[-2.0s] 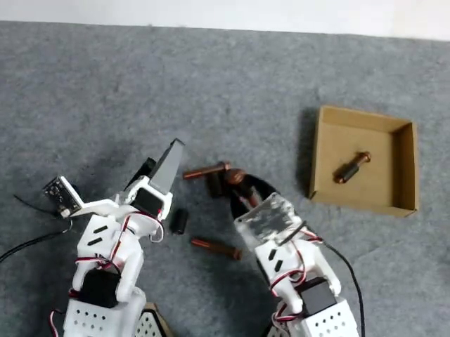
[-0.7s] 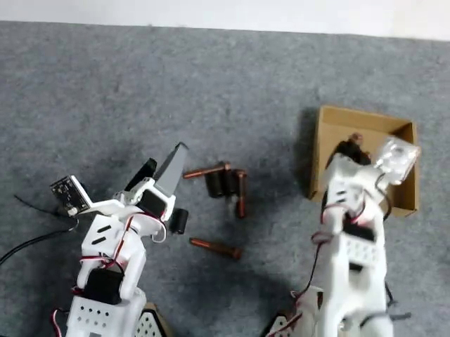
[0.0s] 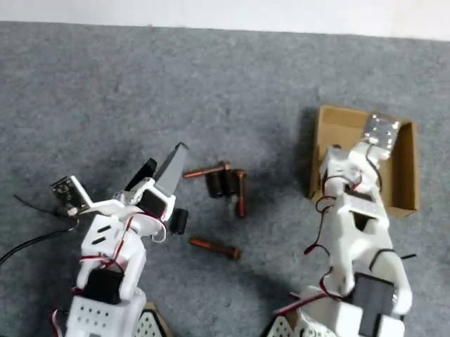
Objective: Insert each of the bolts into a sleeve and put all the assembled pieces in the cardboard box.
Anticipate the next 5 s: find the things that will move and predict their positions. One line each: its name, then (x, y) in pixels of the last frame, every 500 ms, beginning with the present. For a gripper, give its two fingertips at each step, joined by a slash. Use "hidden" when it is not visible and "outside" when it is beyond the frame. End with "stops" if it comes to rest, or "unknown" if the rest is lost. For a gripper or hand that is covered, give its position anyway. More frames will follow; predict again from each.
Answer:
left gripper: (151, 159)/(183, 143) (151, 159)/(183, 143) (137, 157)/(166, 139) (132, 157)/(162, 137) (132, 157)/(162, 137) (132, 157)/(162, 137) (132, 157)/(162, 137) (132, 157)/(162, 137) (130, 156)/(159, 136) (117, 156)/(143, 133) (105, 155)/(128, 130)
right gripper: (335, 147)/(357, 160) (280, 161)/(309, 160) (228, 177)/(250, 172) (219, 180)/(240, 172) (219, 185)/(238, 176) (220, 185)/(238, 177) (221, 183)/(239, 176) (221, 183)/(238, 176) (220, 183)/(237, 176) (216, 184)/(233, 176) (212, 184)/(229, 176)

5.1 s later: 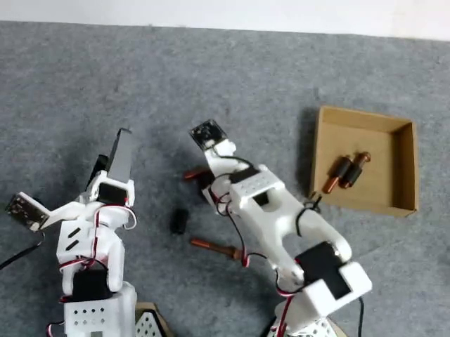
left gripper: (103, 155)/(125, 129) (103, 155)/(125, 129) (103, 155)/(125, 129) (103, 155)/(125, 129) (103, 155)/(125, 129) (103, 155)/(125, 129) (107, 154)/(130, 129) (89, 154)/(109, 126) stops
right gripper: (211, 185)/(228, 176) (210, 183)/(228, 175) (212, 180)/(229, 172) (214, 185)/(231, 177) (242, 193)/(260, 186) (276, 202)/(295, 197) (233, 180)/(253, 174) (212, 173)/(233, 173) (213, 174)/(231, 175) (214, 174)/(230, 176) (217, 173)/(231, 174)

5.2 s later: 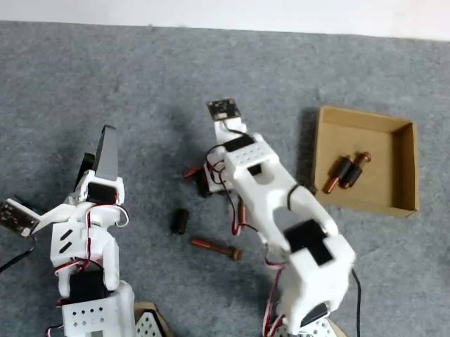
black sleeve: hidden hidden (254, 173) (269, 168) (285, 163) (288, 162) (288, 162) (288, 162) (288, 162) (288, 162) (278, 166)
copper bolt: (243, 202) (243, 202) (243, 202) (243, 202) (243, 202) (243, 202) (243, 202) (243, 202) (243, 202) (238, 201) (220, 187)
left gripper: (89, 154)/(109, 126) (89, 154)/(109, 126) (95, 152)/(116, 126) (140, 168)/(170, 155) (186, 183)/(225, 184) (208, 202)/(249, 207) (219, 204)/(256, 203) (226, 198)/(250, 196) (234, 195)/(248, 194) (232, 189)/(243, 189) (213, 175)/(224, 173)
right gripper: (218, 173)/(232, 173) (229, 174)/(245, 172) (246, 176)/(262, 171) (261, 168)/(278, 165) (277, 161)/(294, 158) (280, 160)/(297, 157) (280, 160)/(297, 157) (280, 160)/(297, 157) (280, 160)/(297, 157) (280, 160)/(297, 157) (269, 164)/(286, 160)

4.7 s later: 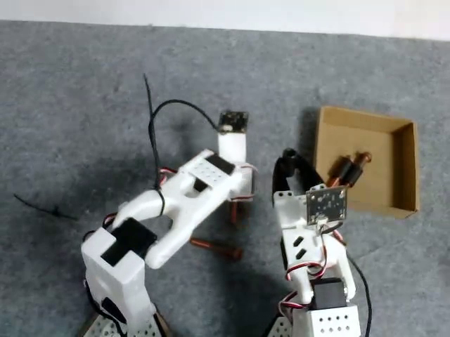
black sleeve: (288, 162) (270, 169) (253, 175) (239, 180) (231, 184) (224, 186) (220, 188) (215, 187) (215, 188) (221, 184) (251, 169)
copper bolt: (234, 199) (211, 179) (188, 158) (178, 148) (187, 154) (195, 159) (196, 161) (194, 160) (205, 172) (220, 183) (252, 169)
left gripper: (229, 186)/(240, 186) (202, 167)/(213, 165) (176, 149)/(187, 143) (163, 140)/(175, 133) (173, 144)/(185, 138) (181, 148)/(194, 143) (181, 149)/(195, 143) (180, 149)/(193, 143) (190, 161)/(205, 157) (195, 172)/(231, 176) (123, 143)/(140, 130)
right gripper: (280, 160)/(297, 157) (262, 167)/(278, 162) (244, 175)/(260, 168) (230, 181)/(245, 172) (222, 185)/(237, 175) (215, 188)/(229, 177) (211, 190)/(225, 178) (207, 191)/(221, 178) (207, 193)/(221, 179) (214, 188)/(229, 175) (242, 169)/(257, 161)

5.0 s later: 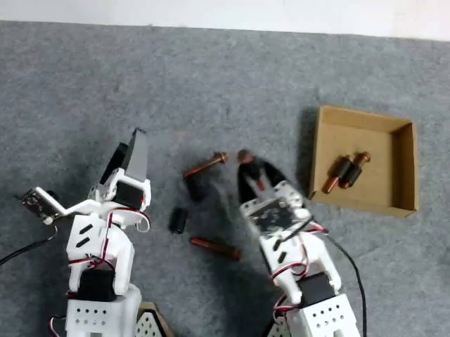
black sleeve: (251, 169) (315, 163) (348, 139) hidden hidden (326, 161) stops
copper bolt: (252, 169) (316, 163) (348, 140) hidden hidden (326, 165) stops
left gripper: (123, 143)/(140, 130) (122, 145)/(129, 143) (122, 149)/(127, 149) (122, 150)/(127, 150) (122, 150)/(127, 150) (97, 151)/(103, 151) (97, 151)/(103, 151) (97, 151)/(103, 151) (97, 151)/(103, 151) (97, 151)/(103, 151) (104, 152)/(111, 153)
right gripper: (242, 169)/(257, 161) (307, 162)/(324, 160) (340, 138)/(356, 141) (330, 141)/(351, 146) (287, 156)/(312, 154) (195, 187)/(216, 177) (188, 190)/(206, 180) (186, 190)/(202, 182) (187, 190)/(202, 182) (199, 187)/(213, 179) (213, 185)/(227, 178)

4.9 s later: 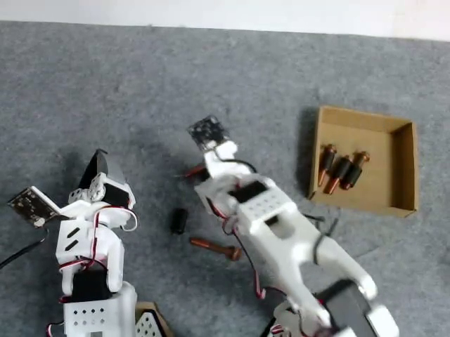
left gripper: (97, 151)/(103, 151) (133, 158)/(144, 160) (169, 166)/(185, 168) (191, 162)/(206, 171) (204, 157)/(216, 171) (208, 154)/(218, 169) (209, 155)/(217, 167) (210, 156)/(216, 166) (206, 154)/(213, 165) (195, 150)/(207, 164) (198, 148)/(210, 165)
right gripper: (210, 185)/(224, 177) (225, 188)/(239, 180) (241, 192)/(255, 184) (247, 191)/(261, 182) (249, 189)/(263, 180) (249, 189)/(263, 180) (249, 190)/(263, 181) stops

